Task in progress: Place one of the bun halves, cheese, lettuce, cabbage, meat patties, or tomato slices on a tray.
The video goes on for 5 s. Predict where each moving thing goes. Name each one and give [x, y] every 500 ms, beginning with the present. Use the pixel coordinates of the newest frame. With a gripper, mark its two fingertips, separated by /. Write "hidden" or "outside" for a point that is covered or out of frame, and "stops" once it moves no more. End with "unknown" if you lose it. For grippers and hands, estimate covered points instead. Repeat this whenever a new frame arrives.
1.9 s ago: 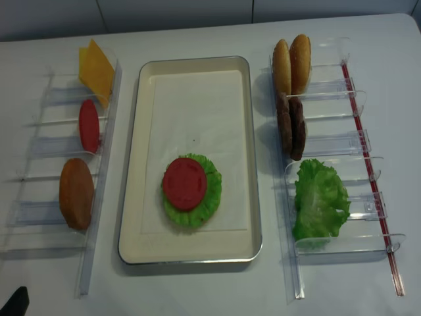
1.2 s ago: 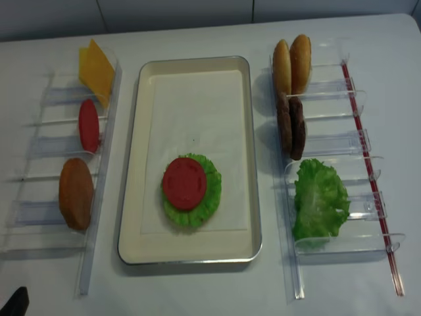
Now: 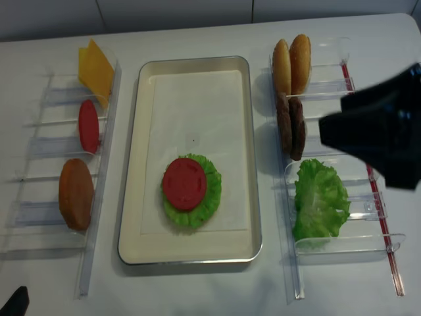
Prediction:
brown meat patty: [284, 124] [284, 124] [284, 124] [284, 124] [284, 124] [284, 124] [285, 123] [285, 123] [278, 101] [268, 74] [279, 80]
brown meat patty: [297, 128] [297, 128] [297, 128] [297, 128] [297, 128] [298, 128] [298, 128] [297, 128] [291, 129] [284, 129] [281, 130]
right gripper: [320, 130]/[342, 106] [262, 111]/[280, 119] [254, 92]/[271, 89] [268, 96]/[293, 92] [265, 100]/[291, 99] [267, 109]/[291, 108] [272, 112]/[291, 111] [278, 115]/[291, 115] [274, 91]/[285, 91] [267, 61]/[279, 61] [279, 62]/[289, 64]

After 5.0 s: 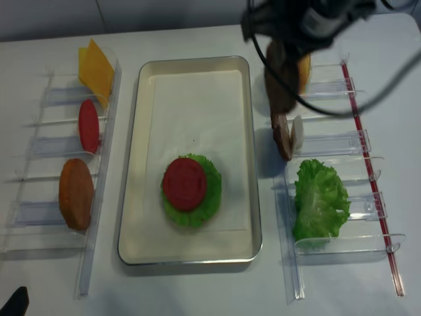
brown meat patty: [282, 76] [251, 126] [222, 156] [201, 155] [187, 166] [185, 168] [187, 161] [187, 164] [186, 173] stops
right gripper: [282, 58]/[292, 59] [251, 110]/[258, 114] [224, 141]/[229, 148] [204, 140]/[209, 147] [190, 149]/[196, 156] [190, 151]/[196, 158] [193, 144]/[199, 152] [193, 147]/[199, 156] [193, 156]/[199, 165] stops

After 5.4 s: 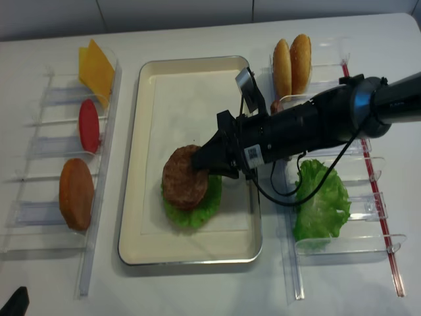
brown meat patty: [186, 177] [187, 179] [187, 181] [187, 181] [188, 182] [190, 183] stops
right gripper: [193, 160]/[199, 169] [191, 158]/[200, 172] [190, 157]/[201, 174] [189, 158]/[201, 175] [189, 160]/[202, 176] [194, 168]/[210, 178] [203, 164]/[219, 170] [209, 139]/[226, 140] [227, 108]/[246, 103] [268, 79]/[289, 73] [311, 95]/[334, 106]

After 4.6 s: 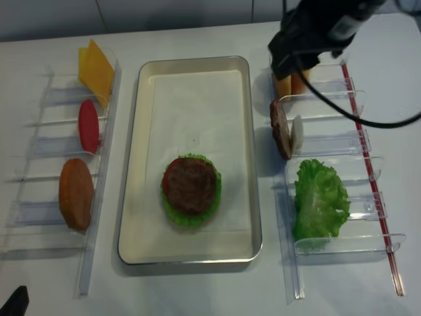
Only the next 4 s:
right gripper: [278, 74]/[299, 67] [320, 100]/[343, 116] outside outside outside outside outside outside outside

